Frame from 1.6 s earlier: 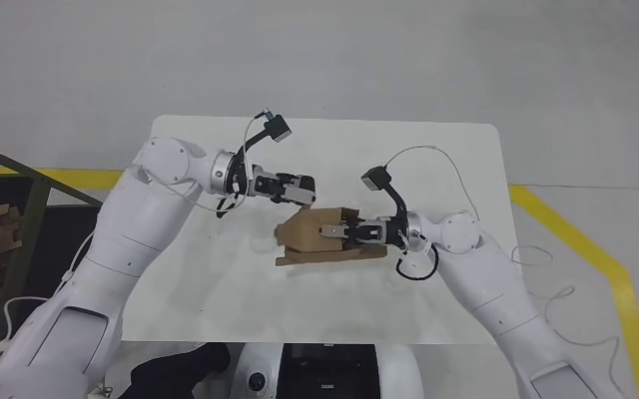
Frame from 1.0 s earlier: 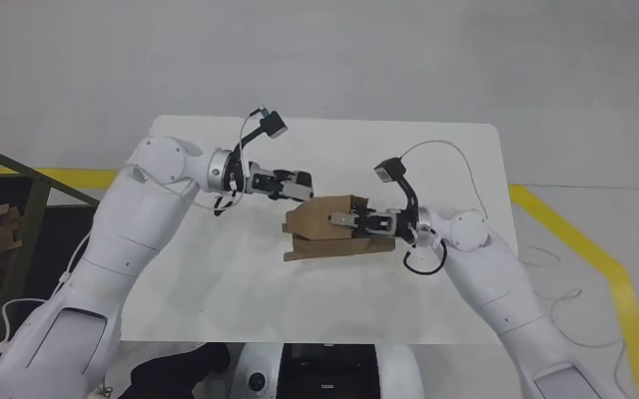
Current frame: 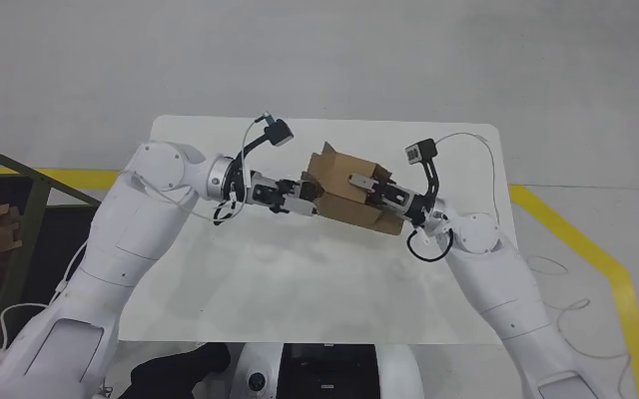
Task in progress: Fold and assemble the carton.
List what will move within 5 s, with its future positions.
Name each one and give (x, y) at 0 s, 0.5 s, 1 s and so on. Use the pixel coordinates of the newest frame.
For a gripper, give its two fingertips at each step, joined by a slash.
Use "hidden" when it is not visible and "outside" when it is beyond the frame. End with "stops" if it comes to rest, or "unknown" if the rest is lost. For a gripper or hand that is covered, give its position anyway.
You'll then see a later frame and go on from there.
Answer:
robot's left gripper: (316, 199)/(313, 212) (324, 209)/(323, 223) (329, 213)/(331, 226) (326, 209)/(327, 221) (325, 209)/(325, 221) (283, 182)/(271, 186) (271, 166)/(271, 181) (272, 169)/(277, 176) (286, 177)/(297, 179) (299, 186)/(311, 189) (304, 187)/(317, 192)

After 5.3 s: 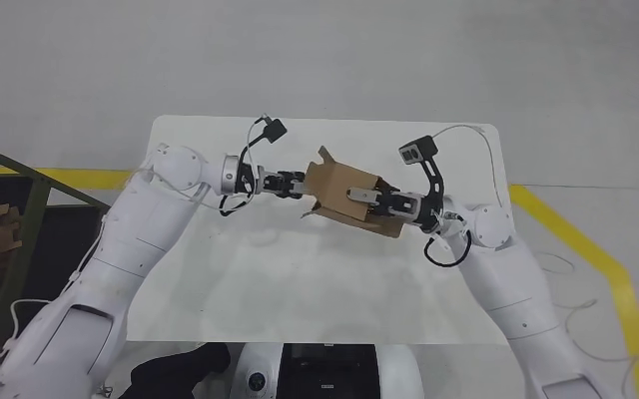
brown cardboard carton: (349, 197) (348, 199) (350, 195) (354, 187) (357, 179) (347, 191) (339, 200) (339, 200) (340, 203) (333, 222) (335, 215)
robot's left gripper: (305, 186)/(319, 191) (307, 186)/(322, 191) (303, 183)/(316, 188) (298, 185)/(310, 202) (302, 183)/(315, 199) (298, 181)/(311, 195) (303, 182)/(316, 198) (306, 184)/(318, 202) (294, 172)/(303, 186) (280, 158)/(295, 166) (292, 168)/(309, 178)
robot's right gripper: (347, 192)/(347, 192) (344, 199)/(343, 199) (354, 191)/(354, 192) (375, 168)/(374, 168) (357, 170)/(356, 170) (341, 191)/(341, 191) (336, 198)/(336, 198) (336, 195)/(336, 195) (338, 196)/(338, 196) (326, 227)/(325, 227) (329, 221)/(328, 221)

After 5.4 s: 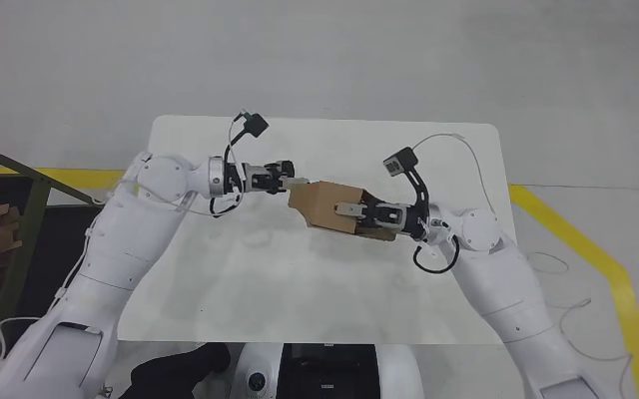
brown cardboard carton: (336, 209) (335, 210) (343, 206) (351, 200) (346, 200) (343, 202) (344, 205) (344, 207) stops
robot's left gripper: (293, 173)/(308, 185) (302, 179)/(317, 193) (299, 175)/(313, 189) (285, 168)/(293, 184) (284, 165)/(298, 183) (281, 169)/(300, 181) (281, 170)/(300, 183) (282, 171)/(304, 184) (288, 175)/(309, 189) (296, 179)/(318, 195) (304, 182)/(323, 200)
robot's right gripper: (335, 207)/(334, 207) (332, 207)/(332, 207) (337, 204)/(337, 204) (346, 193)/(346, 193) (338, 193)/(338, 193) (335, 196)/(335, 196) (338, 200)/(338, 200) stops

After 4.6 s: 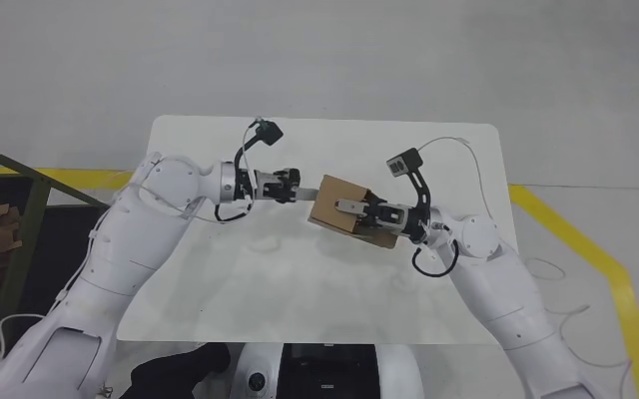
robot's left gripper: (299, 181)/(320, 198) (305, 182)/(323, 200) (304, 184)/(321, 200) (304, 186)/(319, 201) (309, 186)/(323, 203) (310, 186)/(325, 204) (313, 186)/(328, 204) (309, 188)/(324, 204) (312, 189)/(327, 206) (313, 189)/(328, 205) (295, 179)/(309, 194)

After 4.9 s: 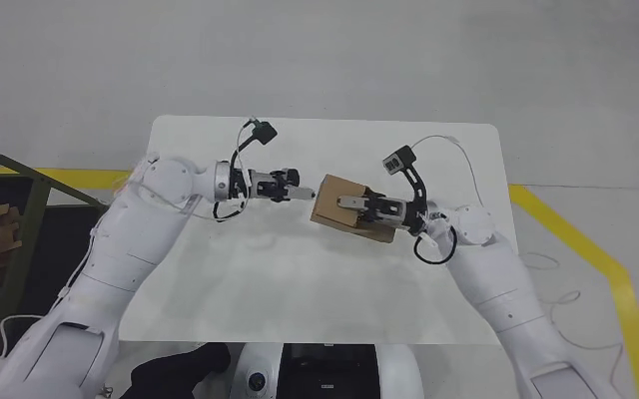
brown cardboard carton: (349, 208) (340, 222) (337, 226) stops
robot's left gripper: (298, 181)/(313, 196) (278, 175)/(290, 200) (277, 178)/(289, 204) (272, 177)/(286, 204) (266, 165)/(287, 199) (267, 168)/(288, 205) (270, 161)/(297, 204) (284, 164)/(305, 216) (285, 177)/(300, 236) (295, 189)/(303, 248) (296, 196)/(304, 252)
robot's right gripper: (338, 200)/(338, 200) (324, 217)/(324, 217) (317, 221)/(318, 222) (325, 221)/(335, 230) (357, 219)/(355, 222) (377, 221)/(365, 220) stops

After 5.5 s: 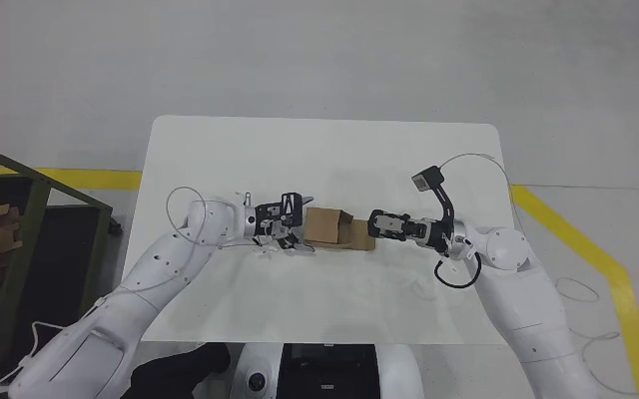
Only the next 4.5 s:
robot's right gripper: (377, 221)/(365, 220) (377, 221)/(365, 220) (376, 221)/(364, 220) (362, 219)/(362, 219) (355, 232)/(355, 232) (354, 242)/(354, 242) (340, 233)/(340, 233) (330, 227)/(330, 227) (335, 230)/(335, 230) (349, 230)/(349, 230)

